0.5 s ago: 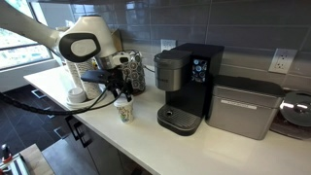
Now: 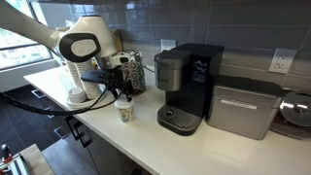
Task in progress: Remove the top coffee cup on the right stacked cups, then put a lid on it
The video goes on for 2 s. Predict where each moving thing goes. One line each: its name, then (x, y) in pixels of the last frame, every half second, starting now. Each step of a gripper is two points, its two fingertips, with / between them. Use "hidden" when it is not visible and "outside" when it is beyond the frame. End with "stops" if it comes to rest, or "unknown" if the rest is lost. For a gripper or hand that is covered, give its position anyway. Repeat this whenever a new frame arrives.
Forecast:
gripper: (130, 101)/(117, 98) (131, 99)/(117, 96) (128, 91)/(114, 90) (104, 82)/(91, 81) (91, 76)/(80, 76)

